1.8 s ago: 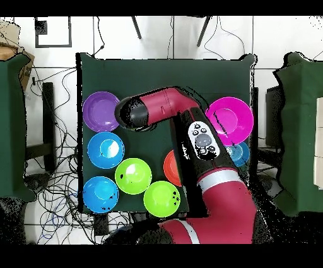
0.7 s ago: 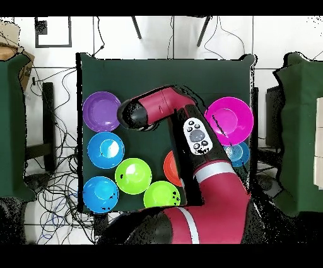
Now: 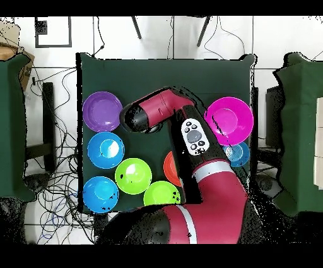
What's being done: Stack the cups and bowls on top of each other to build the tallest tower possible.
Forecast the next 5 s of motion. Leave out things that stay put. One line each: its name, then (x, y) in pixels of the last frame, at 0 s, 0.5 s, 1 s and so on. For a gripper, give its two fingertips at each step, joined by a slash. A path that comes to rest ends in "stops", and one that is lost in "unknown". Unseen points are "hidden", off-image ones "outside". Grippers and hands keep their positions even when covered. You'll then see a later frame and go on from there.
gripper: (154, 112)/(154, 112) (157, 112)/(157, 112) (154, 114)/(160, 110) (153, 114)/(161, 110) (153, 114)/(161, 110) (154, 111)/(163, 106) (156, 110)/(165, 105) (156, 116)/(165, 112) (162, 123)/(171, 119) (163, 129)/(172, 126) (166, 132)/(176, 131)

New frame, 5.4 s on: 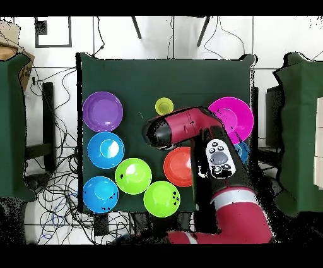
gripper: (171, 131)/(181, 130) (174, 126)/(184, 126) (173, 131)/(183, 132) (170, 143)/(180, 147) (179, 161)/(188, 166) (188, 167)/(196, 174) (195, 176)/(202, 183) (192, 182)/(200, 189) (191, 185)/(199, 191) (194, 186)/(202, 192) (197, 185)/(206, 190)

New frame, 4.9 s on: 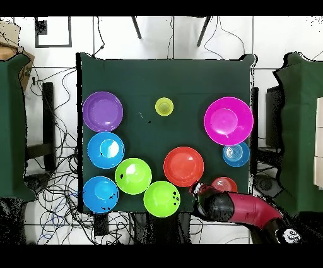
gripper: (197, 185)/(205, 191) (198, 183)/(206, 188) (197, 180)/(205, 184) (199, 177)/(207, 181) (207, 174)/(216, 179) (212, 172)/(220, 177) (210, 171)/(219, 175) (203, 170)/(211, 175) (200, 172)/(208, 176) (202, 173)/(211, 177) (209, 170)/(217, 174)

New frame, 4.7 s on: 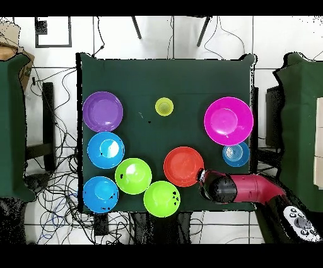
gripper: (203, 173)/(212, 177) (211, 170)/(220, 174) (216, 173)/(225, 178) (219, 180)/(227, 185) (218, 187)/(226, 192) (212, 188)/(220, 193) (209, 189)/(216, 194) (208, 190)/(216, 194) (214, 189)/(222, 193) (216, 187)/(225, 191) (215, 190)/(223, 195)

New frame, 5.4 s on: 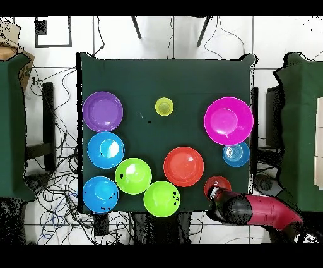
gripper: (213, 190)/(221, 195) (209, 190)/(217, 195) (204, 188)/(212, 193) (200, 188)/(208, 192) (198, 187)/(207, 191) (197, 188)/(206, 191) (198, 188)/(207, 191) (201, 188)/(210, 191) (199, 188)/(208, 191) (193, 192)/(202, 193) (192, 195)/(201, 195)

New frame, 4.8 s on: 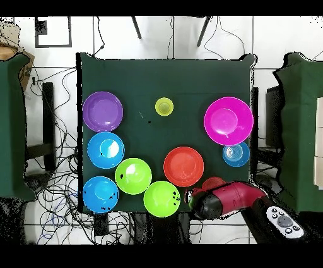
translucent red cup: (215, 189) (216, 188) (217, 185) (217, 184) (217, 184) (217, 186) (216, 191) (221, 183) stops
gripper: (191, 193)/(200, 194) (193, 196)/(202, 196) (197, 198)/(206, 198) (201, 195)/(210, 196) (204, 195)/(213, 195) (203, 197)/(212, 198) (197, 198)/(206, 199) (195, 199)/(204, 199) (195, 198)/(204, 199) (196, 195)/(205, 195) (199, 186)/(209, 186)

